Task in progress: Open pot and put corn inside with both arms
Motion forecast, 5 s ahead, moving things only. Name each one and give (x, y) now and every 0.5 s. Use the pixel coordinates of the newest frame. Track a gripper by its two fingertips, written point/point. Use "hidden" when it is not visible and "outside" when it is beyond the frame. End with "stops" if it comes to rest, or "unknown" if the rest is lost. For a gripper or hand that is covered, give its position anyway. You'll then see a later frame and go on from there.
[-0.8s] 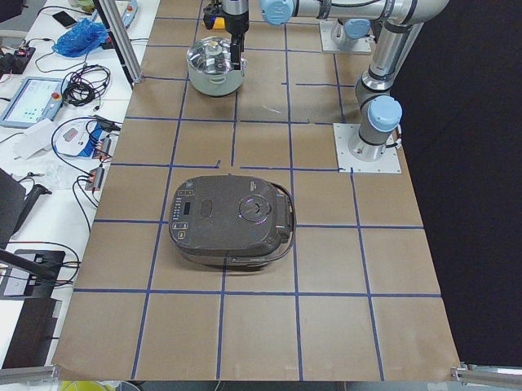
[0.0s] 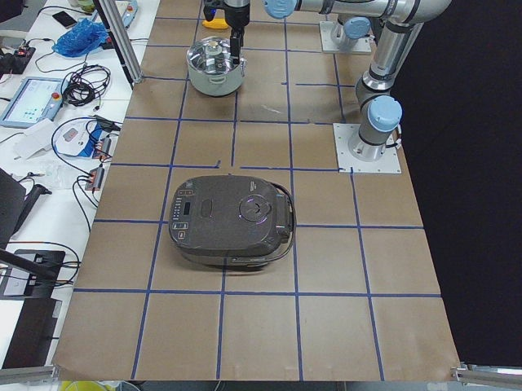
glass pot lid: (214, 55) (214, 55) (214, 55) (214, 55) (214, 55) (211, 56) (204, 56) (198, 57) (196, 82) (194, 114) (194, 139)
left gripper: (235, 64)/(236, 57) (221, 53)/(221, 45) (211, 46)/(211, 39) (212, 49)/(212, 43) (213, 52)/(213, 46) (210, 53)/(210, 48) (204, 52)/(204, 47) (198, 51)/(198, 47) (194, 77)/(195, 72) (191, 110)/(193, 106) (188, 135)/(192, 130)

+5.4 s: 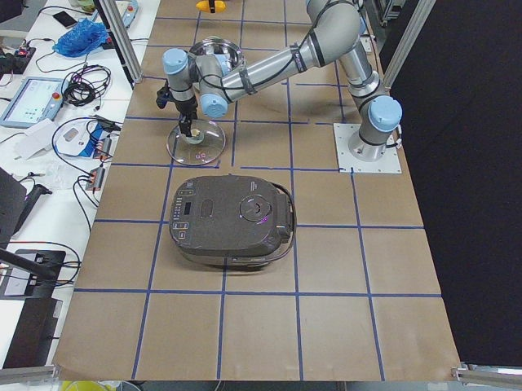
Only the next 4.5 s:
yellow corn cob: (210, 6) (212, 32) (214, 57) (215, 65) stops
left gripper: (188, 138)/(195, 131) (205, 104)/(208, 96) (220, 71)/(221, 63) (219, 64)/(220, 55) (220, 60)/(221, 52) (222, 59)/(223, 51) (224, 58)/(225, 51) (225, 60)/(226, 53) stops
right gripper: (213, 12)/(213, 6) (215, 37)/(215, 31) (216, 62)/(216, 55) (217, 70)/(217, 63) (218, 67)/(218, 60) (220, 58)/(221, 51) (222, 51)/(223, 44) (224, 52)/(224, 45) stops

